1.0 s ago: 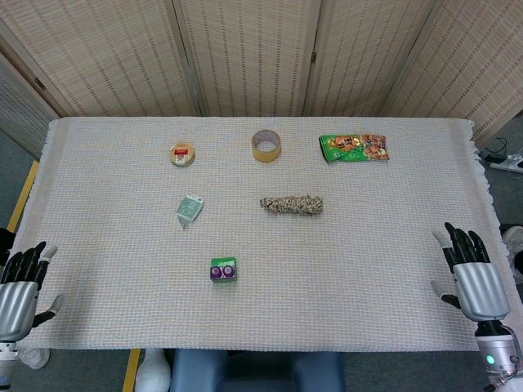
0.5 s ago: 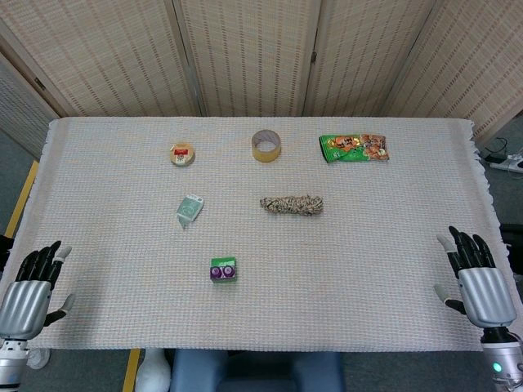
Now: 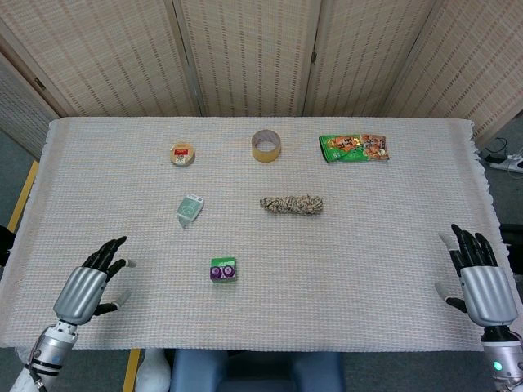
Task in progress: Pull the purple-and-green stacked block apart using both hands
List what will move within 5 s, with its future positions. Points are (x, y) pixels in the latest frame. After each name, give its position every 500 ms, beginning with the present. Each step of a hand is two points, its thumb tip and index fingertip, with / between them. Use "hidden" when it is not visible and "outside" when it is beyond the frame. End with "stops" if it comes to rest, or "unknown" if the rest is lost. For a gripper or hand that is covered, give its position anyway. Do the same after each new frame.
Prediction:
purple toy block: (222, 273) (222, 273) (222, 273) (222, 273) (222, 273) (226, 271) (213, 254) (195, 228) (197, 217) (207, 215) (210, 211)
green toy block: (223, 269) (223, 269) (223, 269) (223, 269) (223, 269) (227, 268) (213, 250) (195, 224) (199, 217) (207, 215) (210, 212)
left robot hand: (129, 292)/(134, 264) (173, 290)/(181, 261) (205, 283)/(209, 257) (211, 282)/(215, 258) (212, 282)/(216, 259) (215, 280)/(219, 261) (202, 264)/(203, 245) (183, 239)/(182, 219) (186, 230)/(183, 209) (195, 228)/(192, 207) (199, 223)/(196, 204)
right robot hand: (436, 283)/(440, 234) (448, 277)/(458, 226) (461, 274)/(478, 223) (467, 272)/(485, 220) (469, 272)/(488, 218) (470, 271)/(489, 217) (461, 272)/(477, 219) (418, 267)/(429, 214) (341, 238)/(347, 190) (290, 231)/(291, 187) (261, 238)/(257, 195)

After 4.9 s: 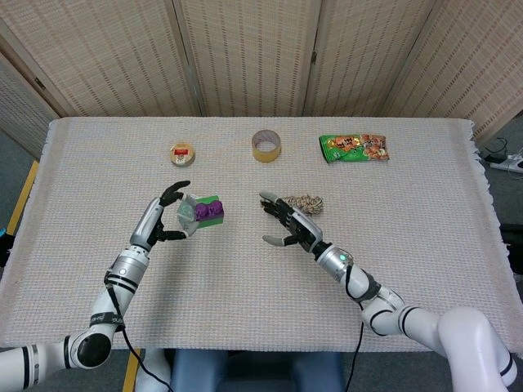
purple toy block: (209, 211) (214, 212) (231, 221) (238, 224) (235, 221) (226, 217) (207, 222) (195, 241) (199, 255) (197, 262) (188, 268)
green toy block: (209, 212) (215, 213) (232, 223) (240, 228) (240, 228) (245, 228) (267, 230) (306, 235) (338, 247) (338, 254) (338, 255)
left robot hand: (198, 223)/(195, 203) (203, 225)/(200, 205) (220, 233)/(217, 214) (227, 235)/(225, 217) (225, 232)/(222, 214) (216, 229)/(212, 211) (197, 234)/(193, 217) (184, 251)/(182, 235) (190, 262)/(188, 244) (192, 266)/(187, 229) (177, 264)/(170, 216)
right robot hand: (263, 238)/(260, 194) (253, 242)/(246, 199) (249, 243)/(240, 203) (244, 243)/(234, 210) (244, 241)/(236, 209) (250, 240)/(243, 210) (272, 243)/(265, 214) (311, 249)/(303, 219) (344, 261)/(337, 230) (345, 265)/(340, 223) (357, 260)/(351, 211)

